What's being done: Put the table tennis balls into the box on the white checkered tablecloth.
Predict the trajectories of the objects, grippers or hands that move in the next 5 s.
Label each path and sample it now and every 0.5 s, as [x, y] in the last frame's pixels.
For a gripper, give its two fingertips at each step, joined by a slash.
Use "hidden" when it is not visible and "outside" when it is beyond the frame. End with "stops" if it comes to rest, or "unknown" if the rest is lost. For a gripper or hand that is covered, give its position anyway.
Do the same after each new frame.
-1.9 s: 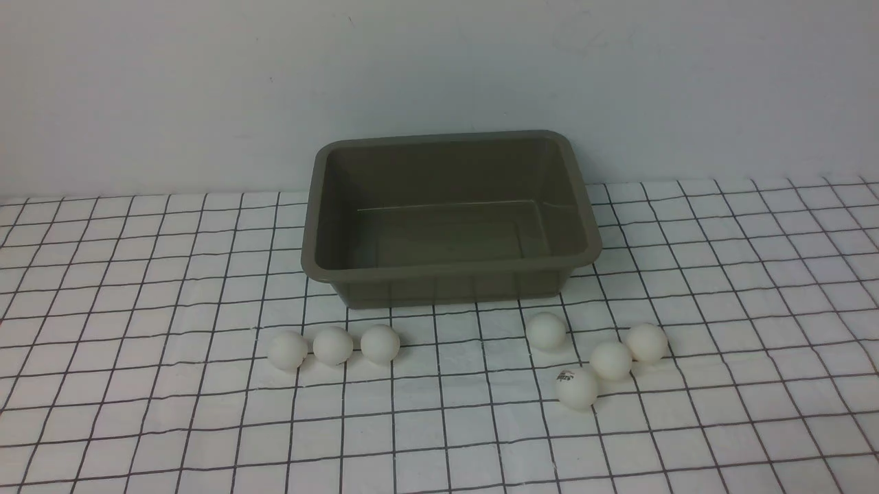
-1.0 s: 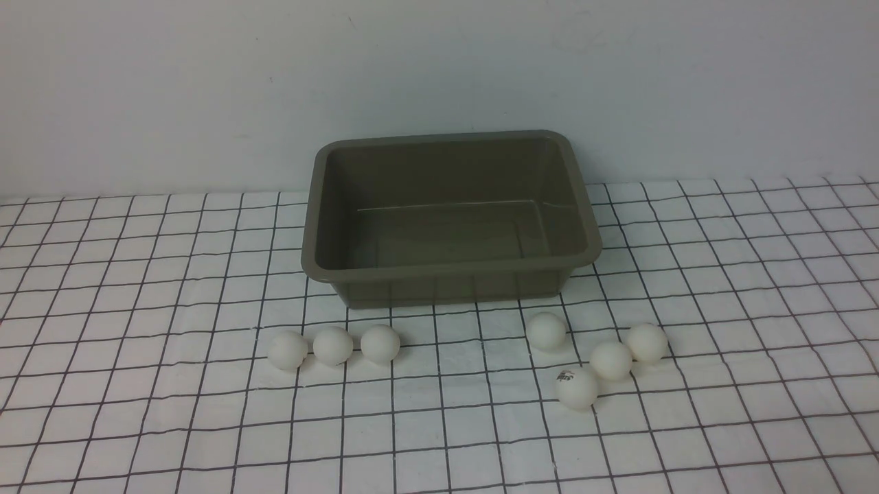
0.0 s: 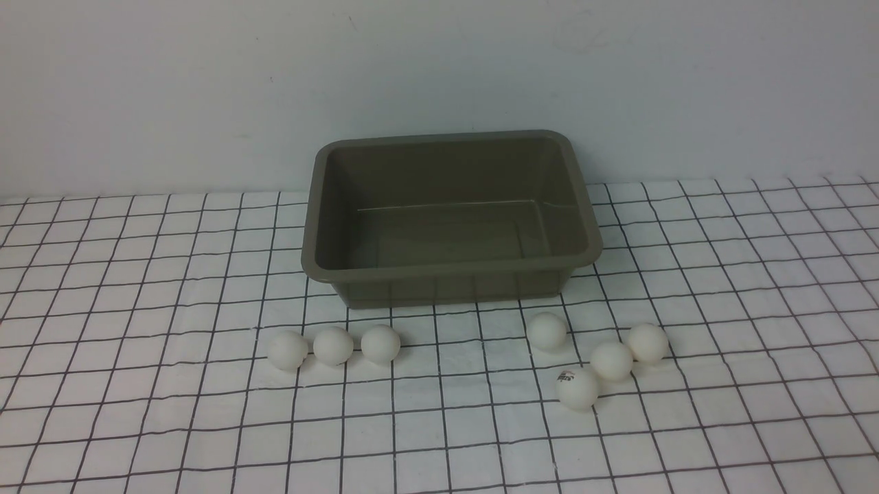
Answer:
white table tennis ball: [647, 342] [647, 342] [647, 342] [647, 342] [647, 342] [647, 342] [647, 342] [651, 341] [656, 317] [648, 200] [563, 245]
robot's right gripper: outside [868, 394]/[868, 394] [783, 352]/[784, 352] [685, 305]/[686, 305] [632, 320]/[674, 314] [624, 309]/[676, 305] [629, 308]/[681, 303] [628, 344]/[677, 338] [640, 341]/[677, 335] [625, 212]/[663, 204] [512, 214]/[546, 207]

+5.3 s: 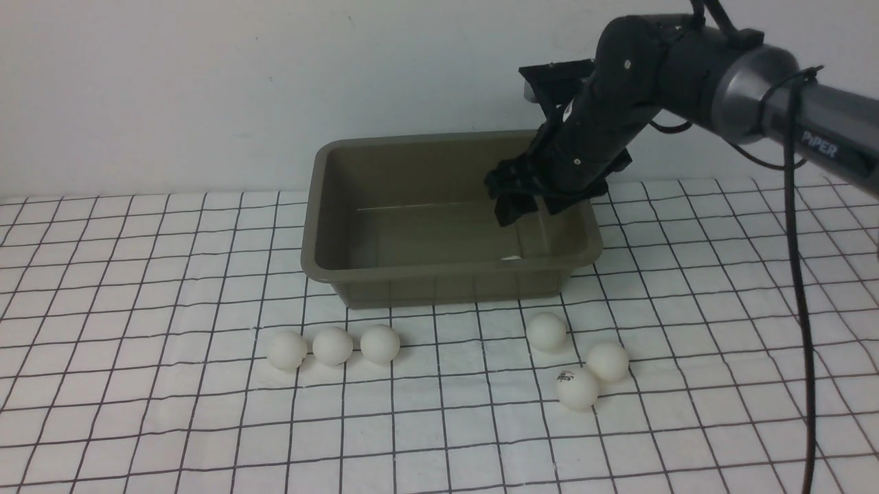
white table tennis ball: [512, 272] [475, 274] [457, 273] [452, 273] [445, 273] [438, 273] [423, 274] [405, 276] [395, 277] [407, 275] [407, 275]
white table tennis ball: [607, 361] [607, 361] [607, 361] [607, 361] [615, 363] [622, 365] [589, 333] [546, 292] [511, 259] hidden [447, 275]
robot's right gripper: [503, 213]/[545, 204] [537, 178]/[584, 165] [614, 343]/[662, 325] [590, 355]/[636, 340] [589, 355]/[629, 342] [595, 369]/[628, 358] [627, 348]/[661, 333] [537, 196]/[569, 184] [502, 200]/[540, 186] [547, 156]/[595, 142] [582, 357]/[627, 342]

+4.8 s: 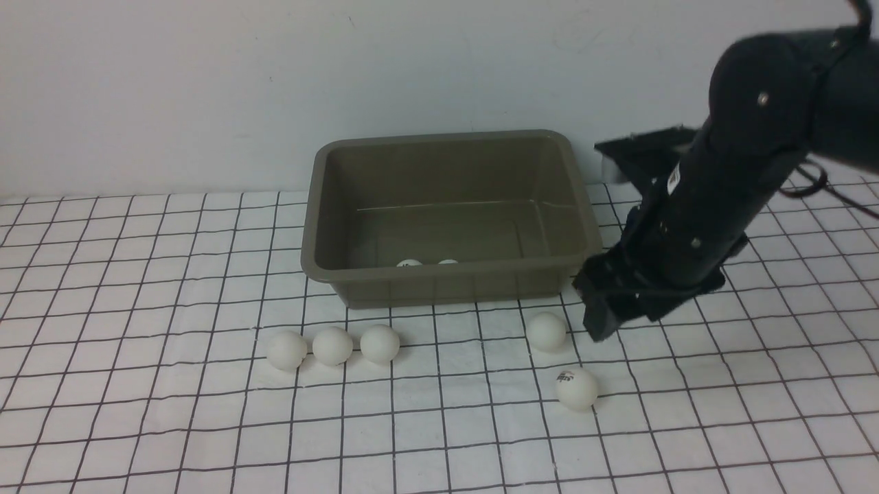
white table tennis ball with logo: [577, 387] [577, 387] [577, 387] [578, 388] [549, 324] [516, 293] [484, 275] [474, 271] stops
robot's right gripper: [598, 317]/[644, 300] [549, 379]/[591, 360] [555, 374]/[598, 355] [555, 397]/[592, 380] [542, 377]/[575, 361] [490, 196]/[521, 178] [482, 227]/[521, 204] [520, 237]/[565, 216] [527, 327]/[572, 310] [526, 347]/[569, 330] [537, 349]/[569, 335]

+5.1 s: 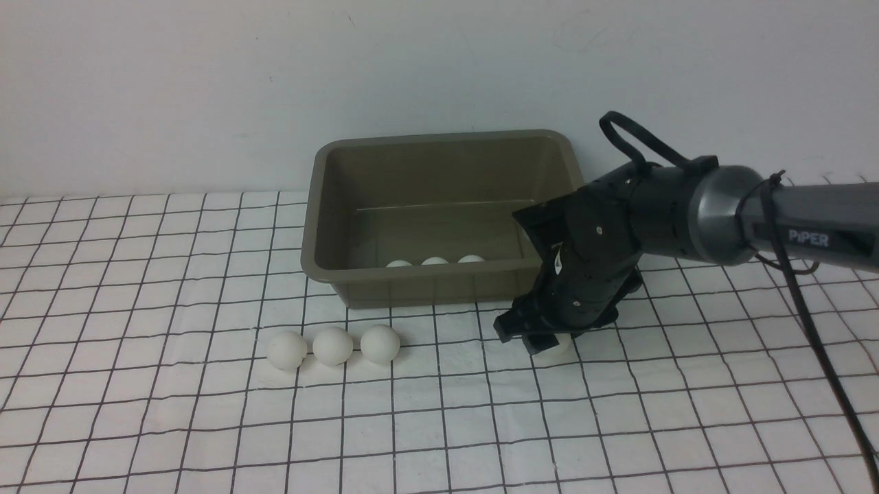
white table tennis ball: [552, 344] [543, 317] [525, 278] [512, 238] [526, 198] stops
robot's right gripper: [539, 354]/[571, 340] [494, 209]/[528, 192] [470, 221]/[499, 202] [485, 189]/[518, 166] [653, 9]/[654, 9] [811, 230]/[811, 230] [769, 396]/[769, 396] stops

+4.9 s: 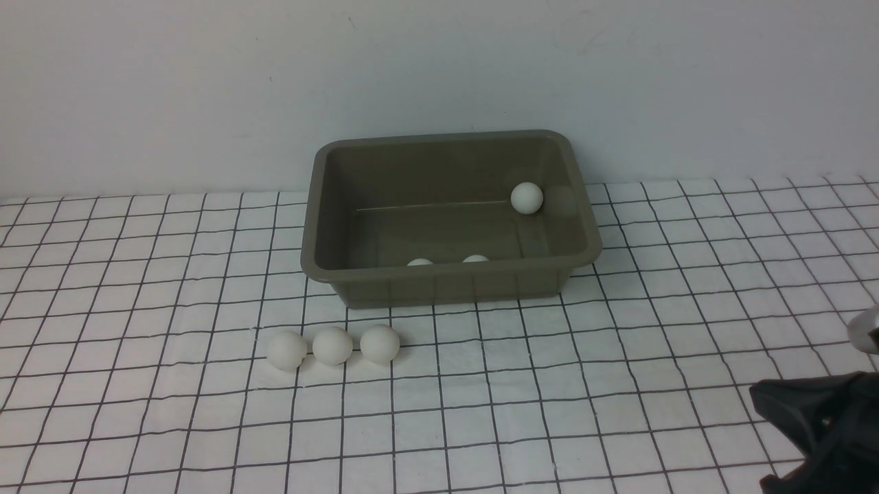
robot's left gripper: outside outside outside [186, 331]/[192, 337] [271, 274]/[309, 306] [247, 280]/[284, 314] [246, 298]/[282, 332] [246, 299]/[283, 330] [257, 310]/[293, 337] [266, 332]/[296, 354] [269, 343]/[299, 365]

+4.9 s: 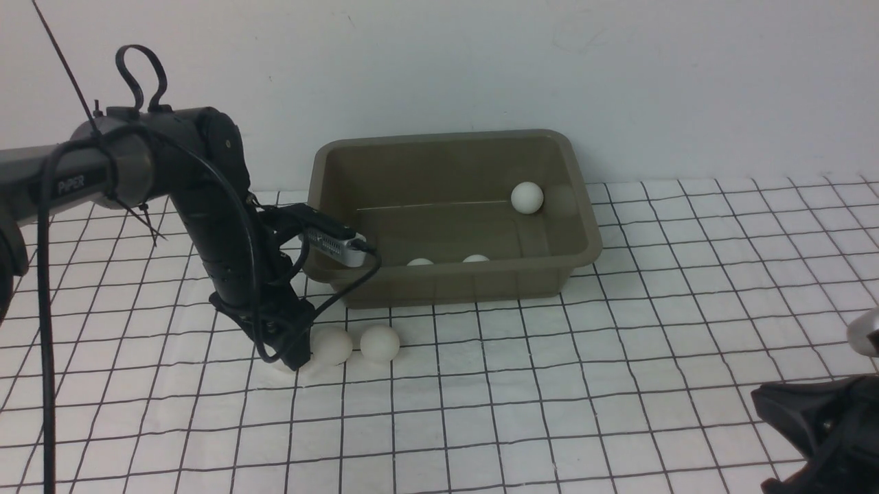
white table tennis ball: [287, 350] hidden hidden hidden [422, 220] [447, 212] [480, 203] stops
robot's left gripper: [267, 341]/[297, 363] [276, 357]/[299, 373] [186, 302]/[215, 317] [349, 209]/[375, 224] [365, 208]/[397, 234] [272, 189]/[303, 209] [280, 331]/[316, 355] [310, 326]/[348, 349] [319, 332]/[355, 353] [323, 349]/[348, 362] [293, 236]/[321, 253]

